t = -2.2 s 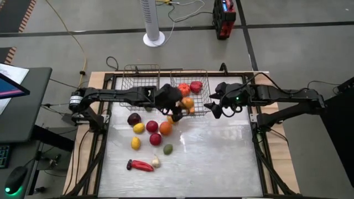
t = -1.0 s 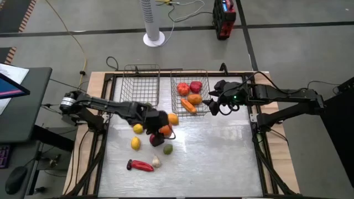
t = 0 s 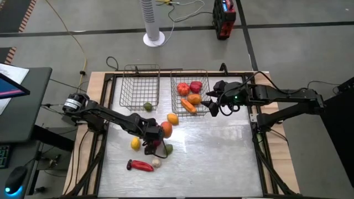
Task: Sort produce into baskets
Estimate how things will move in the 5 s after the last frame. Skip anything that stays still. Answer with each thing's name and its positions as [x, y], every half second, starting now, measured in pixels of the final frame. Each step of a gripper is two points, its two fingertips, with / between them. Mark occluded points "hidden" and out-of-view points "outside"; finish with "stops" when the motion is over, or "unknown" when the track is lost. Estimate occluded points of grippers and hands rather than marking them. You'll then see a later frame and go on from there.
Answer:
red apple: [155, 139] [155, 139] [154, 116] [150, 97] [144, 96] [145, 85] [149, 85] stops
red apple: hidden hidden hidden [152, 127] [152, 127] [152, 127] [152, 127] [153, 117] [153, 105] hidden hidden
robot's left gripper: [156, 134]/[157, 146] [156, 134]/[157, 145] [157, 131]/[159, 140] [143, 89]/[150, 97] [140, 91]/[148, 100] [151, 121]/[153, 133] [154, 121]/[155, 133] [148, 124]/[149, 135] [158, 117]/[160, 125] [140, 88]/[148, 96] [141, 96]/[148, 105]

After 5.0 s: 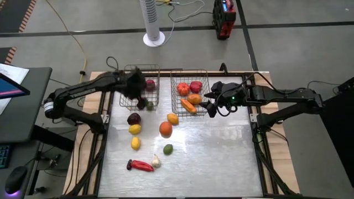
yellow lemon: [136, 143] [136, 143] [135, 143] [134, 143] [135, 133] [139, 98] [137, 100] [138, 100] [140, 99] stops
robot's left gripper: [141, 96]/[148, 105] [134, 132]/[140, 139] [129, 139]/[139, 142] [129, 140]/[139, 145] [134, 138]/[140, 141] [135, 93]/[142, 95] [132, 89]/[142, 93] [140, 112]/[144, 121] [136, 122]/[138, 132] [133, 125]/[135, 134] [136, 129]/[138, 135]

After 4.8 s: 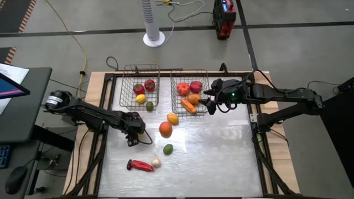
long red chili pepper: [142, 166] [142, 166] [142, 166] [142, 166] [142, 166] [142, 166] [143, 165] [147, 154] [163, 119] [188, 90] [185, 95]
white garlic bulb: [156, 163] [156, 163] [156, 163] [156, 163] [156, 163] [156, 163] [157, 162] [162, 158] stops
robot's left gripper: [134, 129]/[136, 136] [143, 129]/[145, 135] [139, 96]/[145, 100] [141, 99]/[148, 107] [141, 140]/[139, 152] [140, 158]/[137, 170] [141, 161]/[139, 172] [143, 154]/[143, 159] [160, 115]/[161, 121] [185, 86]/[188, 92] [185, 86]/[190, 94]
robot's right gripper: [198, 101]/[204, 93] [198, 101]/[204, 93] [197, 101]/[203, 93] [197, 103]/[202, 95] [198, 102]/[203, 94] [198, 101]/[204, 93] [199, 105]/[204, 96] [199, 106]/[204, 97] [199, 106]/[204, 98] [201, 105]/[207, 98] [211, 101]/[217, 95]

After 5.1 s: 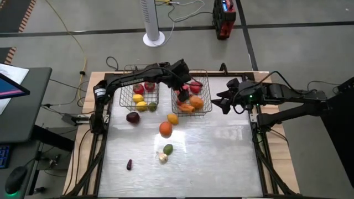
round orange: [165, 128] [165, 128] hidden hidden [165, 128] [165, 128] [169, 122] [172, 114] [173, 108] [158, 102] [143, 95]
robot's left gripper: [184, 87]/[188, 95] [188, 106]/[190, 116] [171, 125]/[174, 133] [166, 123]/[172, 132] [164, 123]/[169, 130] [166, 120]/[173, 131] [165, 124]/[170, 135] [165, 124]/[169, 132] [176, 102]/[181, 109] [155, 84]/[163, 89] [136, 82]/[147, 89]
robot's right gripper: [211, 101]/[217, 95] [211, 108]/[214, 102] [218, 105]/[221, 99] [216, 108]/[219, 102] [216, 109]/[219, 103] [216, 109]/[219, 103] [216, 108]/[219, 102] [216, 108]/[219, 102] [216, 108]/[219, 102] [216, 104]/[220, 100] [217, 100]/[221, 96]

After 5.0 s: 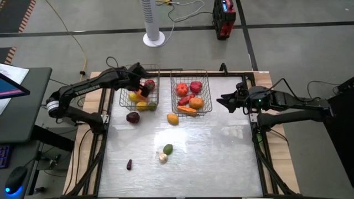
green lime: [168, 149] [168, 149] [168, 149] hidden hidden hidden [132, 106] hidden [132, 106] stops
robot's left gripper: [136, 83]/[147, 89] [147, 106]/[152, 116] [164, 142]/[169, 151] [165, 146]/[172, 154] [163, 145]/[166, 150] [146, 104]/[151, 109] [135, 91]/[144, 98] [133, 119]/[140, 127] [126, 157]/[135, 161] [126, 166]/[135, 170] [127, 166]/[133, 169]
robot's right gripper: [217, 100]/[221, 96] [216, 101]/[221, 96] [213, 102]/[217, 97] [208, 111]/[212, 104] stops

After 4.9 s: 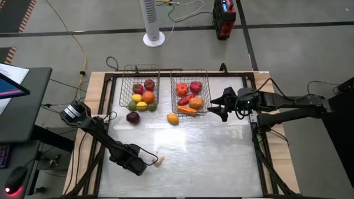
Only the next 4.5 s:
robot's left gripper: [127, 166]/[133, 169] [131, 163]/[133, 164] [149, 126]/[151, 127] [178, 108]/[179, 109] [180, 101]/[182, 109] [170, 109]/[171, 118] [171, 120]/[174, 128] [172, 113]/[179, 122] [173, 116]/[179, 126] [171, 120]/[176, 129]
robot's right gripper: [207, 109]/[210, 102] [207, 109]/[210, 102] [207, 107]/[210, 101] [204, 103]/[208, 99] [200, 100]/[204, 99] [200, 96]/[205, 95] [199, 101]/[204, 98] [199, 110]/[202, 106] [199, 113]/[201, 108] [199, 114]/[202, 108]

